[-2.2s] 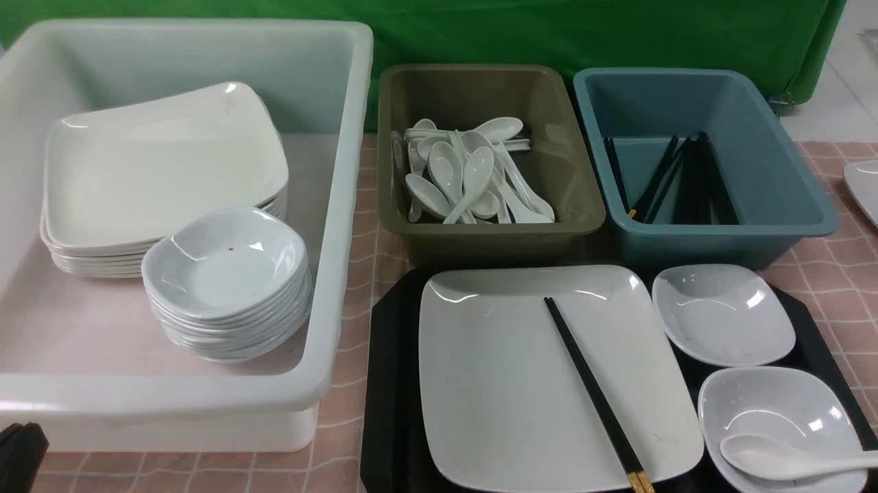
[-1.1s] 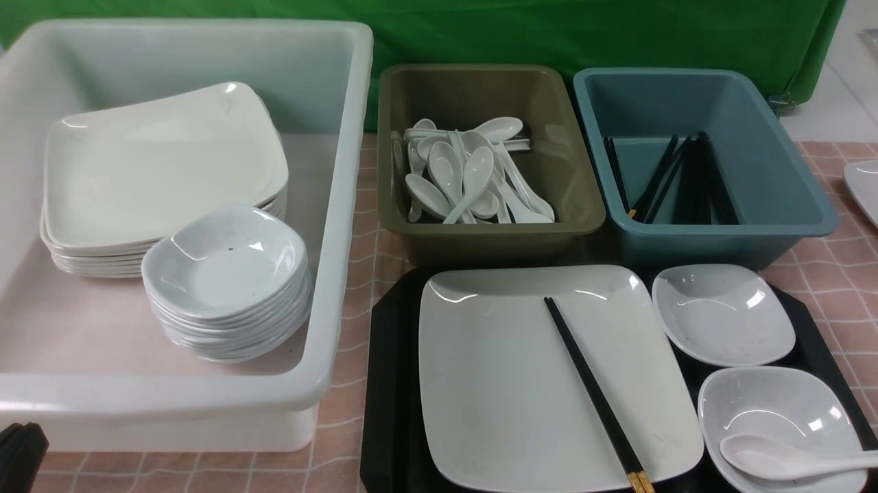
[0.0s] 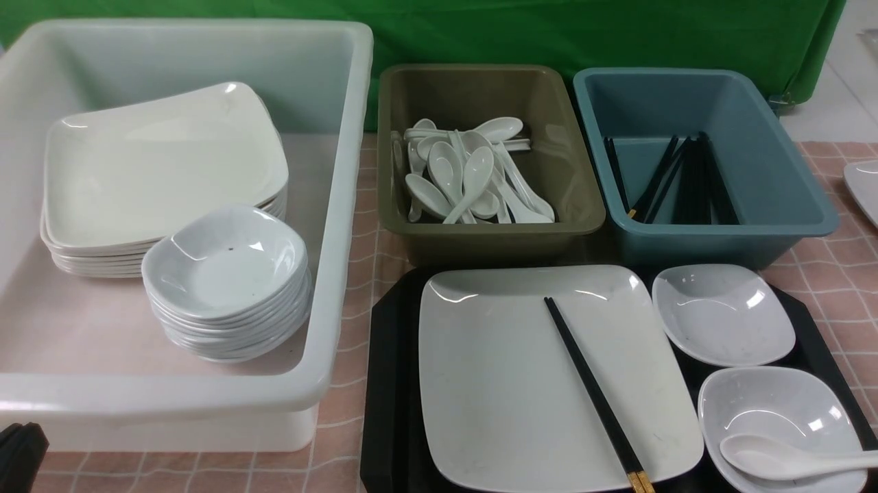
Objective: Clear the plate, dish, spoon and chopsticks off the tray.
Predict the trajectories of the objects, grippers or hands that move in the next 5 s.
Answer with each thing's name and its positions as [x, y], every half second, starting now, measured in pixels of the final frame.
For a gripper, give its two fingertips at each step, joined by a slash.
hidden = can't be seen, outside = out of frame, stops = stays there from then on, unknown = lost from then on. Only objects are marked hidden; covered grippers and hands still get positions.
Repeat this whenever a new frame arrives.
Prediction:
white spoon: [796, 459] [796, 459] [796, 459] [796, 459] [796, 459] [750, 375] [674, 236] [598, 96] [516, 139] [483, 174] [483, 174]
robot's right gripper: outside outside outside outside outside outside outside [649, 199]/[666, 192] [525, 156]/[558, 149] [592, 150]/[605, 147] [678, 278]/[684, 276]

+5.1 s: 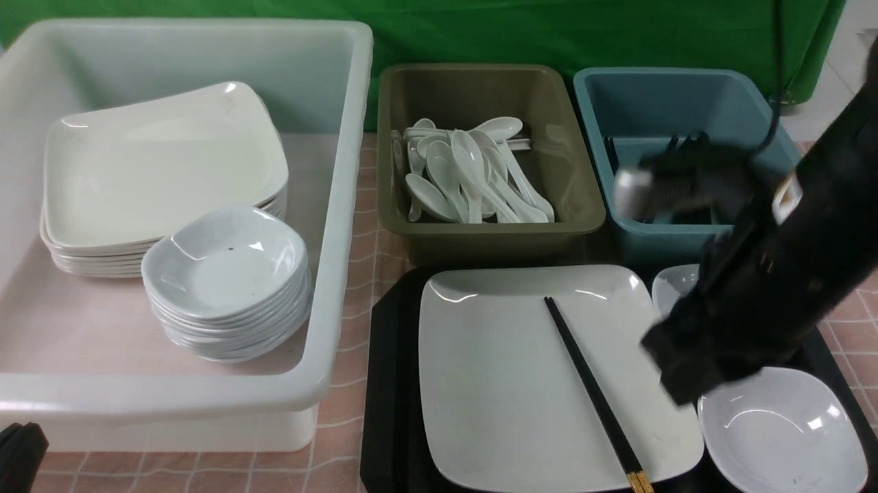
pair of black chopsticks: [598, 397] [598, 397] [575, 405] [616, 285] [637, 239] [658, 194] [664, 185] stops
small white dish: [782, 431] [784, 433] [785, 433] [782, 431] [782, 431] [782, 431] [782, 431] [782, 431] [781, 430] [780, 427] [742, 395]
robot's right gripper: [668, 379]/[682, 373] [600, 477]/[653, 444] [619, 476]/[635, 466] [657, 342]/[675, 328] [733, 89]/[754, 86] [683, 171]/[715, 172] [815, 194]/[820, 194] [825, 433]/[836, 432] outside/[802, 477] outside/[784, 474] [760, 478]/[772, 458]

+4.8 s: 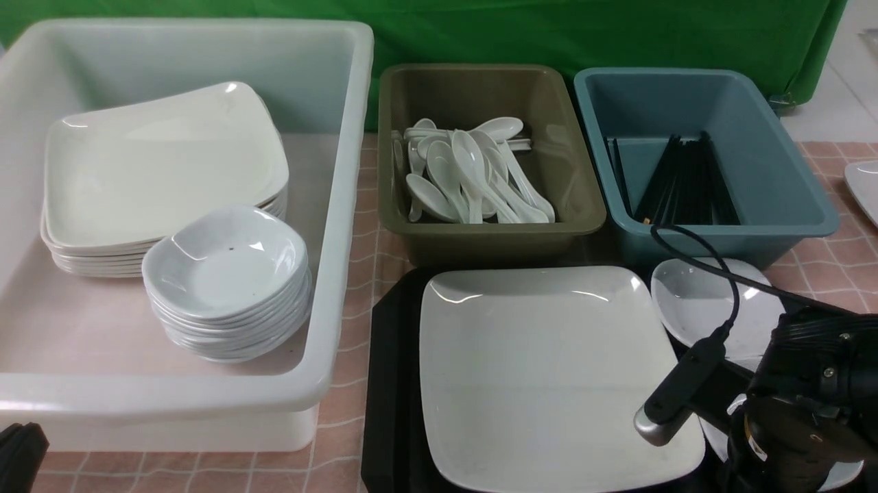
small white dish: [779, 426] [687, 347] [596, 269] [412, 216] [219, 224] [219, 258] stops
small white dish: [720, 308] [726, 309] [732, 309] [735, 310] [735, 310] [735, 310] [735, 310] [735, 310] [735, 310] [753, 313] [777, 304]
large white square plate: [556, 379] [567, 384] [579, 389] [586, 392] [586, 392] [586, 392] [586, 392] [586, 392] [586, 392] [589, 390] [602, 383]
black tray: [615, 392] [623, 394] [630, 396] [635, 397] [635, 397] [635, 397] [635, 397] [635, 397] [635, 397] [638, 396] [648, 392]
robot's right gripper: outside/[781, 465] [784, 456]/[790, 447] [749, 382]/[757, 375] [330, 241]/[337, 233] [220, 265]/[223, 254] [187, 259]/[210, 200] [623, 33]/[626, 28] [780, 390]/[813, 353] [758, 387]/[772, 334] [747, 374]/[750, 357] [749, 340]/[752, 332]

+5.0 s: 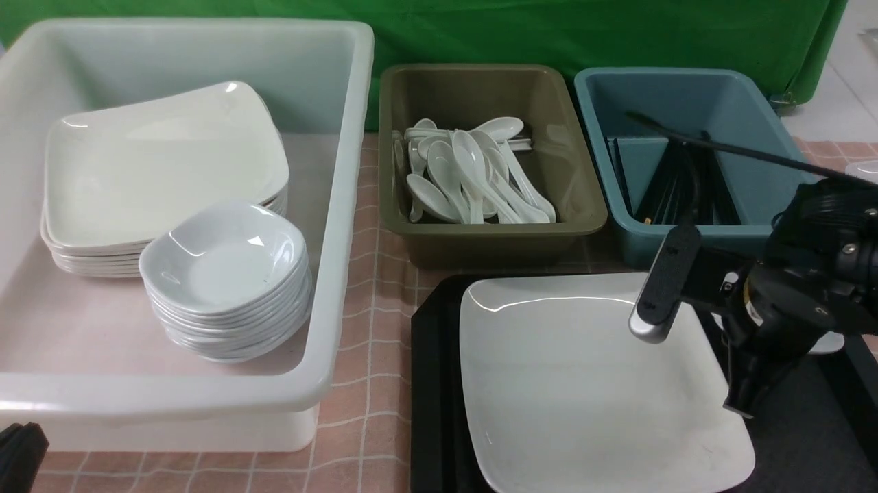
small white dish: [774, 308] [505, 237] [250, 186] [223, 255] stops
large white square plate: [602, 383] [602, 383] [602, 383] [602, 383] [602, 383] [602, 383] [602, 383] [599, 383] [570, 391] [649, 378] [702, 287]
robot's right gripper: [749, 343]/[752, 335] [544, 188]/[550, 178] [240, 228]/[243, 218] [226, 284]/[238, 236] [432, 172]/[438, 159] [810, 353]/[813, 351] [760, 416]/[784, 424] [694, 440]/[734, 445] [691, 445]/[705, 447] [788, 402]/[796, 401] [870, 280]/outside

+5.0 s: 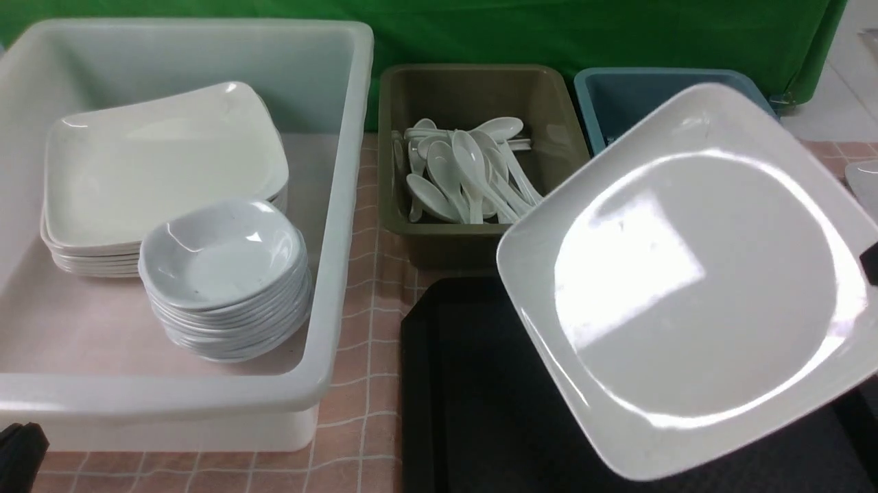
large white square plate: [705, 281] [527, 104] [246, 38] [154, 68] [136, 110] [160, 137] [151, 160] stops
robot's right gripper: [874, 266]/outside [647, 34]/[652, 38] [358, 11]/[364, 15] [288, 78]/[294, 81] [265, 107]/[271, 109] [259, 103]/[286, 111] [253, 75]/[290, 77] outside [847, 69]/[851, 67] outside outside

